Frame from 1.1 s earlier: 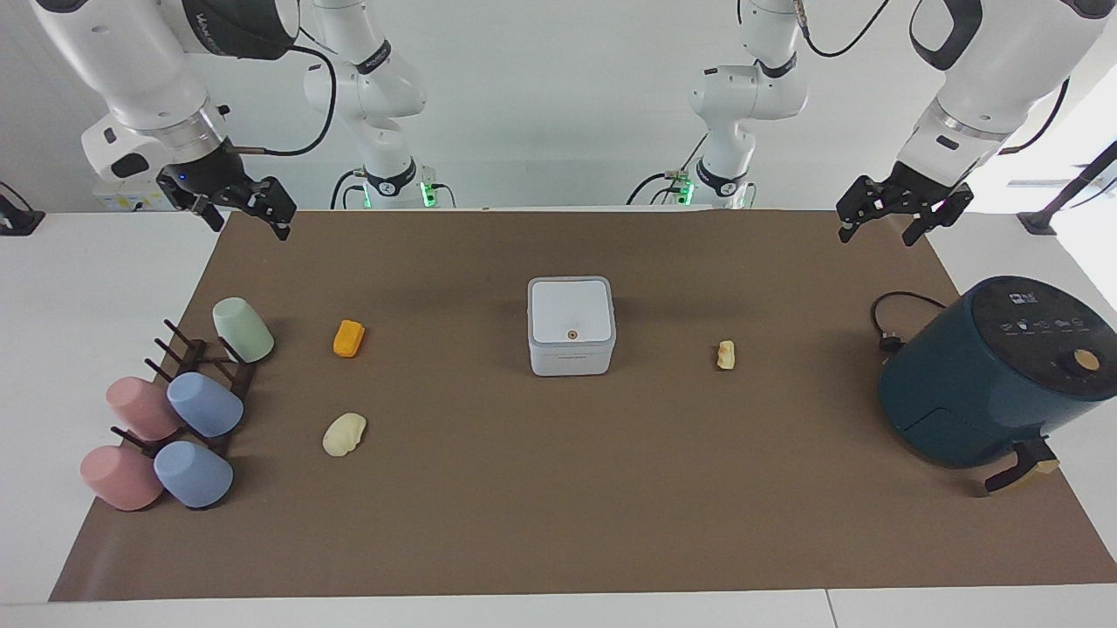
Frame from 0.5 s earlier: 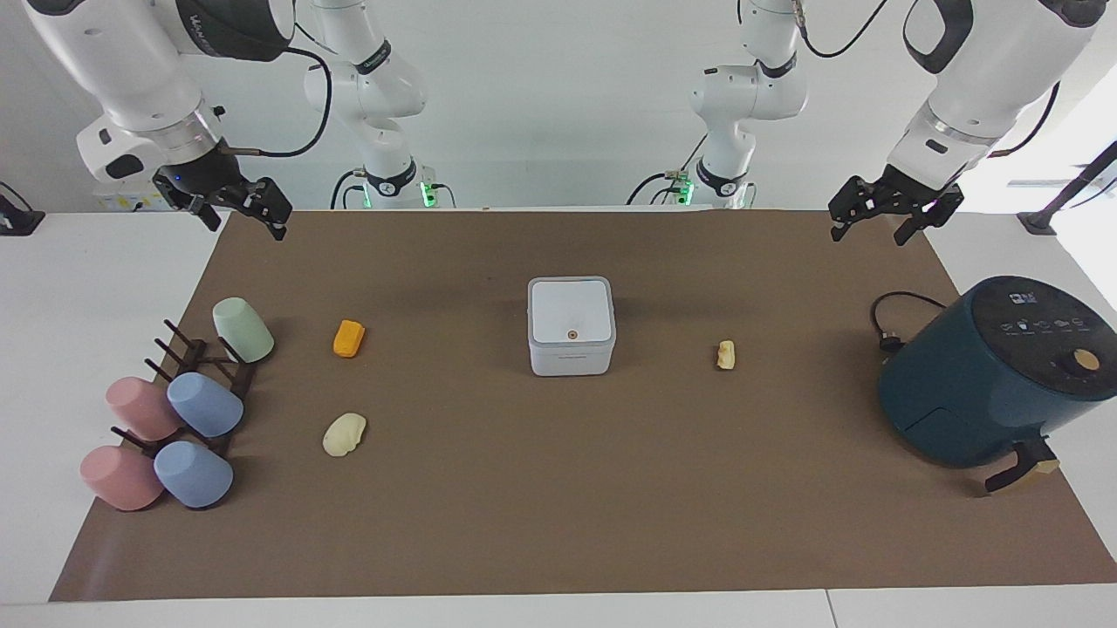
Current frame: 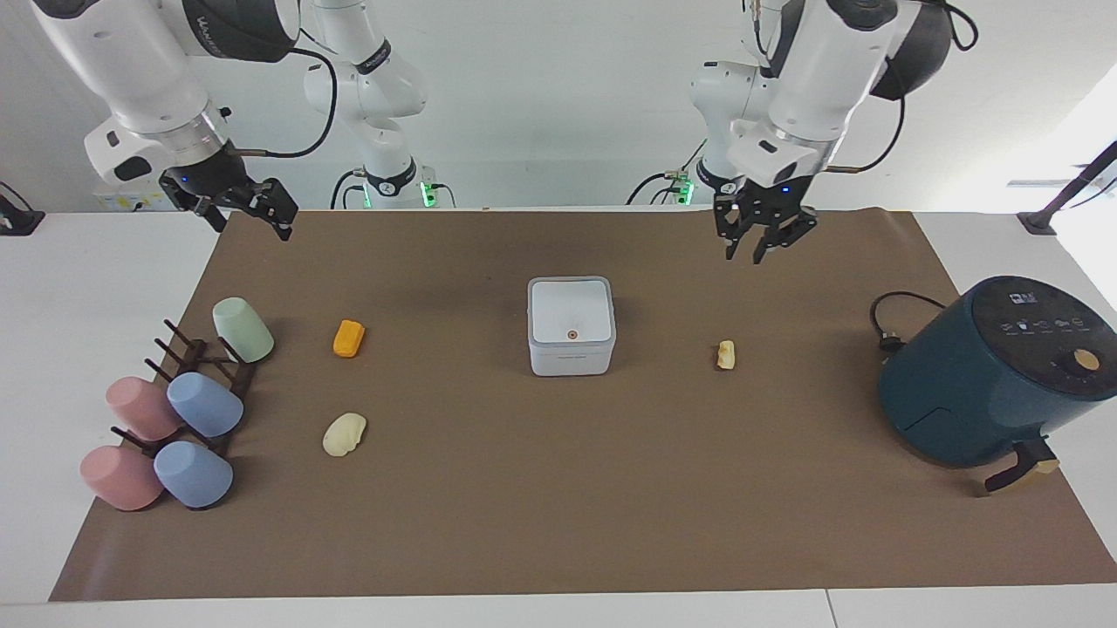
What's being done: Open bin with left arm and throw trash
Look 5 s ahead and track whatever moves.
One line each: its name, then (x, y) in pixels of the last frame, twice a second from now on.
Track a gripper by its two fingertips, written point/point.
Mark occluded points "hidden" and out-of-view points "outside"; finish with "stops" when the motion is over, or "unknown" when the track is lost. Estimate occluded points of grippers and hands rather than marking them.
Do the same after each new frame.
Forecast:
white bin lid: (571, 310) (571, 310) (571, 310) (571, 310) (570, 295) (569, 269) stops
orange block: (349, 338) (349, 338) (349, 338) (349, 338) (348, 339) (356, 336) (404, 326) (527, 321) (561, 311) (562, 324) (562, 324)
robot's left gripper: (731, 256)/(759, 260) (633, 291)/(634, 291) (588, 333)/(589, 333) (571, 335)/(572, 335) (589, 309)/(589, 310) (674, 279)/(674, 279) (754, 285)/(782, 285) (833, 261)/(889, 260) (827, 266)/(885, 266) (751, 343)/(803, 345) (720, 360)/(766, 362)
robot's right gripper: (223, 228)/(284, 236) (267, 278)/(320, 284) (306, 327)/(352, 332) (324, 332)/(365, 335) (332, 336)/(364, 338) (339, 337)/(358, 338) (403, 311)/(424, 313) (526, 316)/(545, 321) (555, 300)/(577, 308) (528, 296)/(571, 311) (397, 349)/(448, 348)

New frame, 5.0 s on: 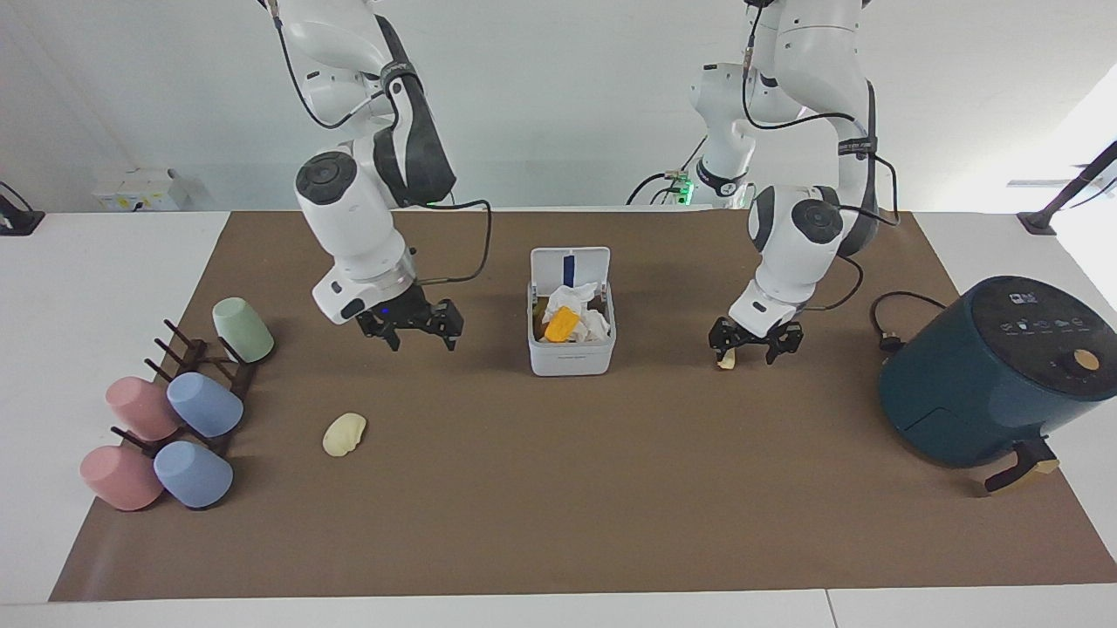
small beige food scrap: (726, 354) (719, 354) (680, 332) (618, 310) (591, 310) (595, 314) (595, 314) hidden hidden hidden hidden
cream dumpling: (344, 434) (344, 434) (344, 434) (346, 435) (352, 427) (370, 409) (479, 373) (581, 324) stops
robot's left gripper: (721, 360)/(767, 362) (718, 364)/(727, 364) (685, 333)/(688, 333) (599, 310)/(602, 310) (578, 312)/(581, 312) (571, 308)/(606, 309) (657, 273)/(708, 273) (779, 280)/(833, 280) (851, 245)/(908, 247) (868, 222)/(927, 225) (860, 225)/(918, 228)
robot's right gripper: (399, 348)/(451, 348) (332, 397)/(385, 391) (315, 436)/(365, 435) (327, 439)/(363, 438) (343, 437)/(351, 437) (358, 413)/(363, 413) (471, 376)/(477, 377) (576, 325)/(581, 327) (579, 318)/(584, 320) (565, 312)/(598, 323) (479, 330)/(531, 343)

